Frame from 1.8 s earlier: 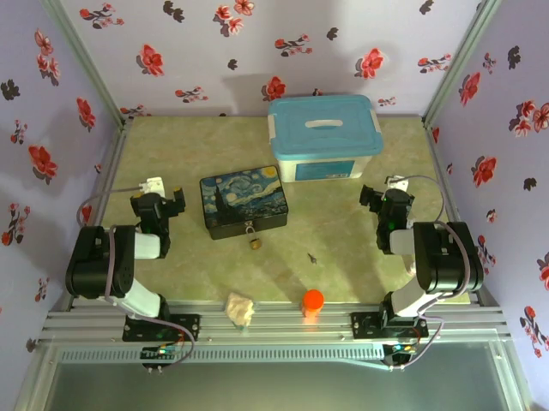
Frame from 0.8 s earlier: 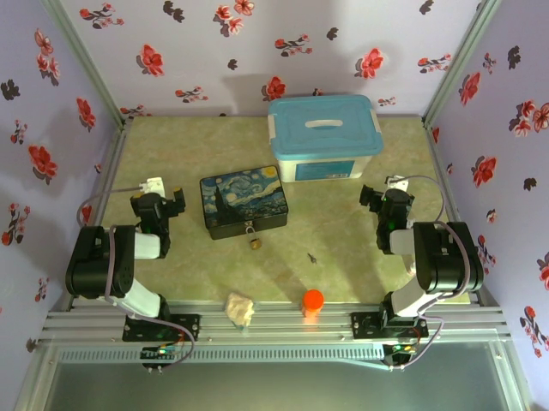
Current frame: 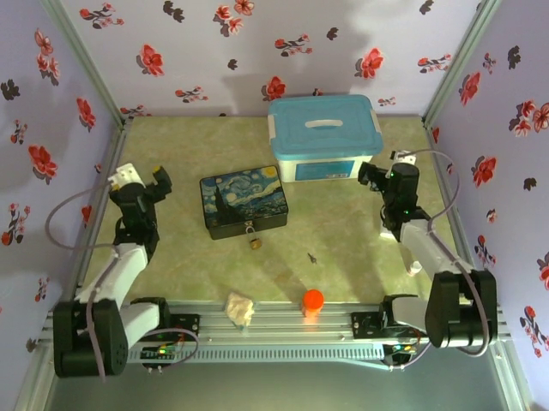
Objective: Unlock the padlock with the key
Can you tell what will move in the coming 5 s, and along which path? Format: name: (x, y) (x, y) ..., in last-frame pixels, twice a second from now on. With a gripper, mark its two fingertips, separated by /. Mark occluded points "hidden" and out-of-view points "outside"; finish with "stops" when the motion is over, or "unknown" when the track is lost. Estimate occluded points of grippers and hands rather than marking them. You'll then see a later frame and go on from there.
small metal key: (312, 258) (312, 258) hidden hidden hidden hidden (292, 228) (289, 224) stops
robot's left gripper: (126, 183)/(156, 169) (185, 187)/(209, 180) (226, 195)/(249, 196) (230, 202)/(253, 203) (230, 203)/(253, 205) (231, 206)/(254, 208) (245, 210)/(260, 214) (266, 212)/(277, 215) (278, 213)/(287, 218) (279, 213)/(287, 217) (289, 211)/(289, 211)
robot's right gripper: (369, 166)/(398, 173) (318, 223)/(339, 223) (313, 257)/(323, 255) (311, 263)/(321, 260) (313, 260)/(314, 260) (313, 258)/(313, 258) (295, 231)/(295, 231) (289, 221)/(289, 221) stops

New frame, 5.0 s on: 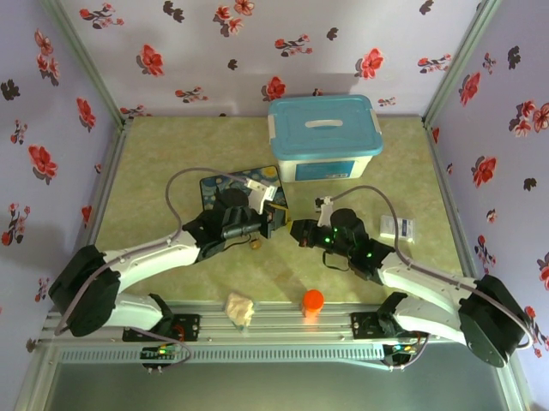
small metal key: (287, 222) (287, 206) (286, 195) (286, 193) (286, 194) (286, 195) (286, 197) (288, 200) (295, 205) (293, 213) (289, 222)
robot's left gripper: (289, 212)/(289, 212) (286, 199)/(286, 199) (283, 186)/(283, 186) (282, 186)/(282, 186) (282, 187)/(282, 187) (284, 189)/(284, 189) (285, 191)/(285, 191) (280, 192)/(286, 192) (254, 213)/(272, 212) (239, 241)/(257, 240) (248, 241)/(260, 241)
robot's right gripper: (289, 225)/(289, 225) (291, 210)/(301, 211) (287, 199)/(289, 199) (288, 197)/(288, 196) (290, 195)/(290, 195) (291, 194)/(291, 194) (289, 196)/(289, 196) (291, 199)/(291, 199) (302, 205)/(302, 205) (298, 215)/(298, 215) (295, 219)/(295, 219)

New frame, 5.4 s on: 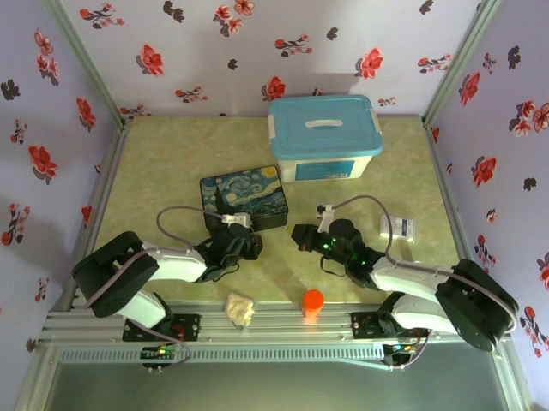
small metal key: (289, 229) (281, 231) (273, 234) (268, 232) (265, 229) (262, 225) (261, 221) (260, 217) stops
brass padlock: (254, 240) (254, 233) (253, 225) (252, 220) (251, 217) (250, 213) (249, 210) (248, 208) stops
Starry Night tin box: (244, 202) (243, 200) (242, 197) (241, 196) (241, 196) (240, 195) stops
robot's left gripper: (254, 240)/(260, 240) (256, 236)/(258, 235) (255, 228)/(258, 227) (256, 221)/(258, 220) (255, 218)/(256, 217) (253, 216)/(255, 214) (253, 212)/(254, 211) (254, 208)/(255, 207) stops
robot's right gripper: (291, 227)/(291, 227) (285, 232)/(285, 232) (277, 239)/(277, 239) (271, 236)/(271, 236) (270, 229)/(270, 229) (268, 226)/(268, 226) (265, 223)/(265, 223) (266, 217)/(266, 217) stops

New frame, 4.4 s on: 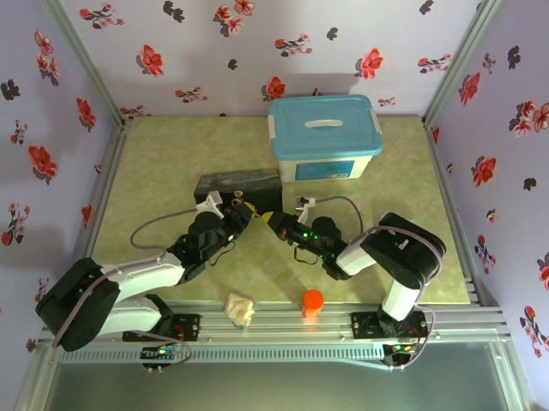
small metal key: (258, 215) (259, 214) (260, 213) (261, 211) (262, 211) (262, 211) (262, 213) (263, 215) (263, 218) (264, 221) (265, 226)
brass padlock: (247, 206) (248, 206) (249, 205) (249, 203) (251, 203) (251, 203) (252, 205) (252, 208) (253, 212) (254, 213) (255, 217)
robot's left gripper: (252, 209)/(254, 207) (252, 207)/(253, 205) (254, 207)/(255, 206) (255, 206)/(256, 204) (258, 205)/(259, 203) (257, 206)/(258, 204) (258, 205)/(259, 203) (258, 206)/(259, 205) (260, 215)/(261, 213) (260, 215)/(261, 213) (262, 220)/(263, 218)
robot's right gripper: (264, 216)/(264, 216) (263, 215)/(263, 215) (264, 215)/(264, 215) (265, 213)/(265, 213) (268, 211)/(268, 211) (267, 211)/(267, 211) (268, 210)/(268, 210) (268, 213)/(268, 213) (266, 220)/(266, 220) (265, 218)/(265, 220) (271, 221)/(278, 226)

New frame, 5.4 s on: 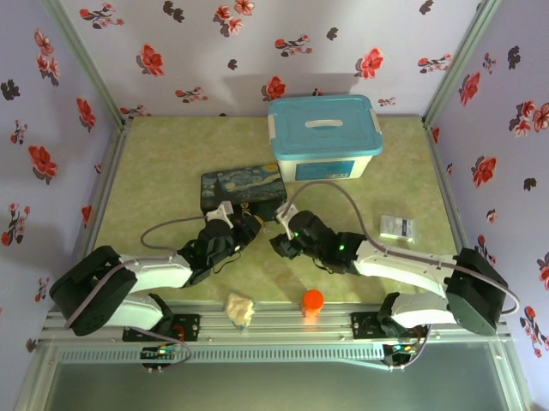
small metal key: (265, 229) hidden hidden (262, 229) (258, 241) (255, 250) hidden hidden hidden hidden hidden
brass padlock: (255, 218) (254, 219) (252, 220) (252, 221) (248, 232) (245, 240) hidden hidden hidden hidden hidden
Starry Night tin box: (244, 194) (244, 194) (243, 194) (242, 194) (241, 199) (241, 203) (241, 202) (241, 202) (240, 203) stops
robot's left gripper: (261, 222)/(262, 221) (261, 222)/(262, 221) (260, 224)/(261, 223) (259, 225)/(260, 223) (256, 230)/(258, 229) (247, 246)/(249, 244) (239, 244)/(241, 243) (236, 243)/(241, 242) (229, 246)/(235, 246) (221, 250)/(228, 250) (219, 253)/(229, 254)
robot's right gripper: (275, 237)/(286, 228) (268, 240)/(273, 230) (264, 234)/(266, 230) (264, 233)/(264, 233) (266, 231)/(275, 222) (276, 222)/(286, 216) (281, 221)/(291, 216) (283, 221)/(292, 216) stops

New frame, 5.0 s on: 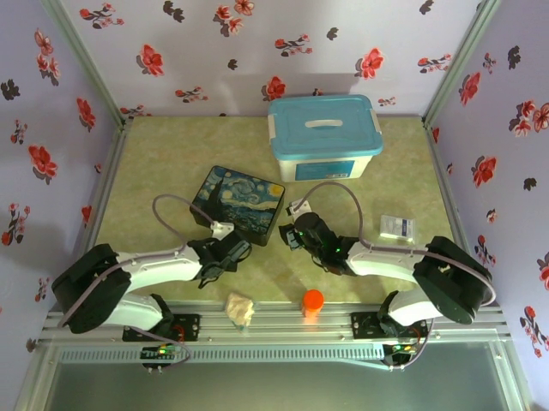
small metal key: hidden hidden (220, 259) (220, 259) hidden (213, 247) (211, 247) (211, 247) hidden hidden hidden
robot's left gripper: (219, 253)/(228, 253) (218, 248)/(235, 249) (194, 225)/(220, 218) (184, 215)/(205, 204) (188, 211)/(209, 201) (189, 212)/(210, 202) (190, 212)/(211, 202) (196, 226)/(202, 224) (208, 242)/(213, 240) (211, 238)/(215, 237) (185, 220)/(189, 217)
robot's right gripper: (285, 224)/(294, 220) (285, 225)/(296, 221) (258, 224)/(273, 218) (228, 251)/(239, 247) (221, 250)/(232, 247) (220, 251)/(228, 249) (225, 248)/(226, 248) (231, 249)/(238, 248) (235, 248)/(248, 246) (225, 242)/(239, 242) (217, 241)/(231, 241)

